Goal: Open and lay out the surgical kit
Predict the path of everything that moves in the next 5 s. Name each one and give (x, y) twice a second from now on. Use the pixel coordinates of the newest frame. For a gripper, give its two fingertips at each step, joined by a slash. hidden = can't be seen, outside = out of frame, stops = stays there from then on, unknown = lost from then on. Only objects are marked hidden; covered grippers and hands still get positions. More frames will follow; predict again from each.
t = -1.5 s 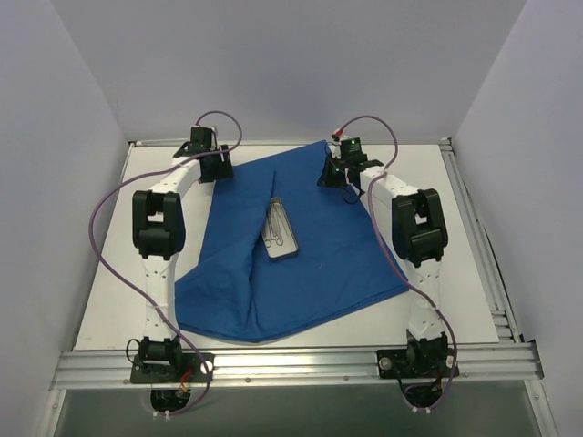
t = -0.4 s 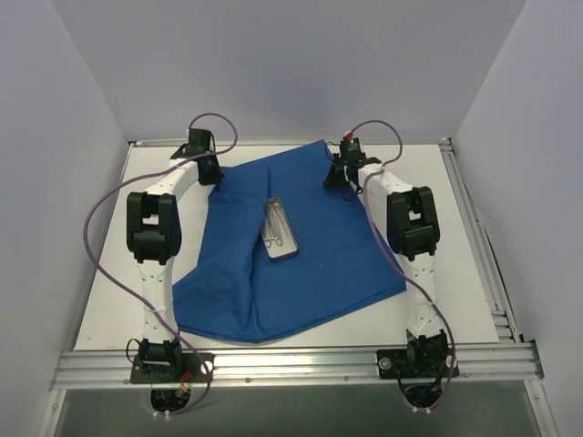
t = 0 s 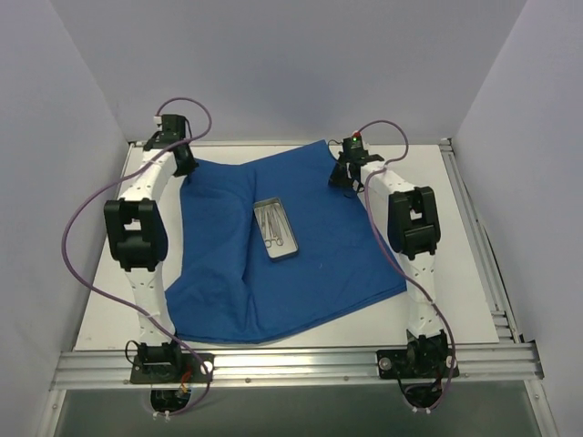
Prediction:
metal instrument tray: (275, 229) (283, 224) (290, 219) (294, 216) stops
steel tweezers: (265, 222) (273, 218) (282, 213) (286, 211) stops
flat steel forceps: (274, 219) (283, 215) (292, 211) (297, 209) stops
ring-handled steel scissors: (271, 231) (279, 226) (286, 221) (289, 219) stops
robot's left gripper: (187, 172)/(187, 172) (137, 184)/(137, 184) (140, 156)/(159, 148) (185, 204)/(187, 202) (187, 201)/(190, 199) (190, 189)/(192, 188) (185, 191)/(193, 186) (214, 200)/(225, 194) (234, 219)/(234, 219) (231, 233)/(231, 233) (255, 187)/(269, 184)
robot's right gripper: (330, 182)/(330, 182) (345, 179)/(345, 179) (363, 181)/(363, 181) (348, 186)/(348, 186) (350, 199)/(350, 199) (364, 202)/(364, 202) (361, 207)/(361, 207) (333, 197)/(342, 199) (334, 198)/(334, 198) (342, 212)/(342, 212) (340, 199)/(347, 201)

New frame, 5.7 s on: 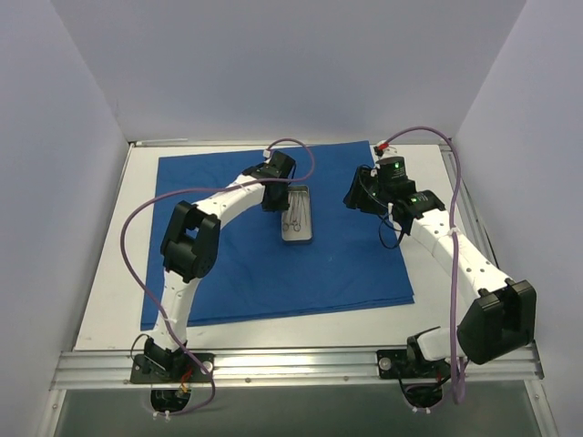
metal instrument tray: (296, 214) (264, 219) (231, 224) (202, 228) (188, 232) (184, 230) (183, 229) (183, 227) (184, 221) stops
steel tweezers: (289, 208) (258, 213) (227, 219) (200, 224) (189, 228) (186, 227) (185, 227) (185, 224) (184, 217) stops
flat steel forceps: (300, 207) (268, 212) (236, 217) (207, 222) (193, 229) (190, 227) (190, 227) (189, 224) (190, 218) stops
ring-handled steel scissors: (292, 216) (262, 221) (232, 225) (204, 230) (191, 236) (188, 234) (187, 233) (187, 230) (189, 224) stops
robot's left gripper: (274, 210)/(283, 209) (280, 211)/(280, 211) (229, 209)/(229, 209) (186, 222)/(186, 222) (178, 229)/(178, 229) (174, 226)/(174, 226) (173, 226)/(173, 226) (171, 226)/(171, 226) (171, 219)/(171, 219) stops
robot's right gripper: (345, 200)/(357, 202) (345, 201)/(357, 203) (334, 208)/(346, 209) (327, 212)/(340, 213) (326, 213)/(338, 214) (326, 213)/(338, 214) (325, 214)/(338, 215) (330, 219)/(330, 219) (341, 216)/(341, 216) (348, 219)/(348, 219) (348, 228)/(348, 228)

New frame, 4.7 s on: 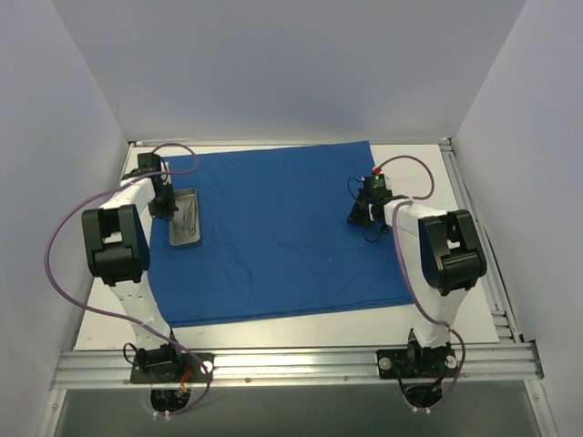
robot's left gripper: (171, 219)/(171, 219) (168, 219)/(174, 218) (163, 202)/(172, 200) (179, 198)/(189, 197) (181, 204)/(189, 203) (180, 207)/(186, 206) (184, 203)/(185, 203) (180, 207)/(181, 207) (178, 206)/(181, 205) (180, 210)/(184, 209) (180, 208)/(185, 206)
robot's right gripper: (348, 221)/(348, 221) (351, 232)/(351, 232) (357, 241)/(357, 241) (354, 215)/(357, 216) (355, 221)/(358, 222) (354, 223)/(357, 224) (354, 222)/(357, 224) (353, 223)/(356, 224) stops

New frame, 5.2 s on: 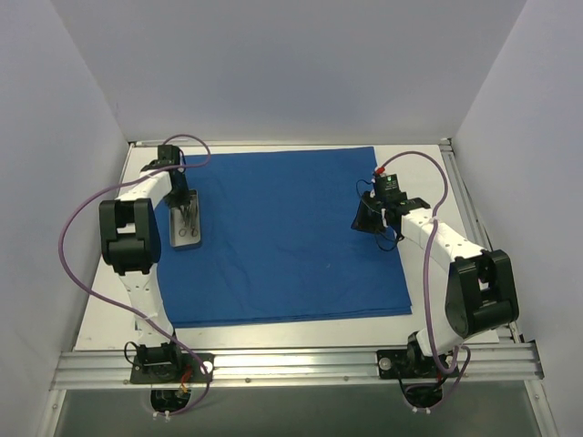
steel tweezers: (185, 214) (185, 207) (198, 193) (254, 199) (282, 202) (291, 200) (291, 203) (292, 206) hidden hidden hidden
robot's left gripper: (181, 208)/(186, 207) (184, 207)/(184, 207) (186, 178)/(186, 178) (257, 195)/(257, 195) (287, 199)/(287, 199) (290, 197)/(290, 197) (291, 199)/(291, 199) (289, 201)/(290, 199) (250, 195)/(256, 195) (249, 212)/(256, 212) (253, 216)/(260, 216)
robot's right gripper: (352, 227)/(355, 228) (351, 227)/(354, 228) (331, 218)/(338, 219) (302, 216)/(310, 216) (285, 218)/(291, 215) (286, 218)/(290, 216) (286, 216)/(288, 215) (289, 218)/(289, 218) (309, 197)/(309, 197) (337, 188)/(337, 188) (335, 160)/(335, 159)

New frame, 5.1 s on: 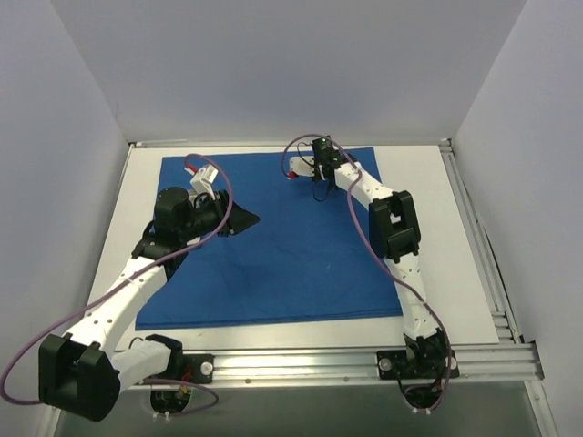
flat steel forceps: hidden hidden hidden (190, 215) (190, 215) (190, 215) (190, 215) (190, 215) (182, 215) (191, 200) (234, 218)
robot's left gripper: (253, 217)/(260, 217) (254, 218)/(261, 218) (253, 218)/(261, 217) (228, 210)/(236, 208) (197, 214)/(207, 211) (181, 199)/(187, 198) (184, 201)/(191, 201) (186, 200)/(193, 200) (181, 202)/(181, 202) (190, 181)/(190, 181) (231, 197)/(231, 197)
robot's right gripper: (334, 164)/(334, 163) (331, 171)/(331, 171) (330, 174)/(329, 168) (330, 164)/(335, 148) (303, 149)/(317, 143) (285, 189)/(296, 186) (288, 192)/(299, 189) (287, 191)/(297, 188) (286, 192)/(297, 188) (260, 213)/(276, 204) (242, 214)/(252, 206)

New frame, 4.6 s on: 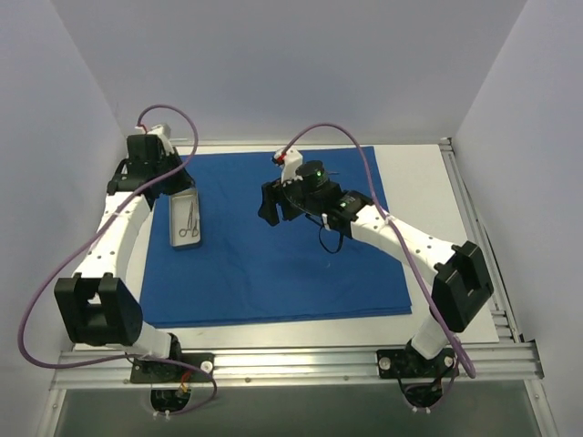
flat steel forceps: (192, 198) (238, 219) (238, 217) (246, 206) hidden hidden hidden hidden hidden hidden hidden
robot's left gripper: (195, 182)/(195, 182) (231, 197)/(231, 197) (230, 196)/(230, 196) (211, 201)/(234, 186) (190, 199)/(219, 187) (190, 201)/(221, 192) (193, 203)/(224, 194) stops
robot's right gripper: (259, 213)/(275, 203) (240, 215)/(250, 207) (236, 221)/(241, 217) (246, 212)/(246, 212) (335, 177)/(335, 177) (343, 177)/(343, 177) (336, 169)/(336, 169) (326, 175)/(326, 175) stops

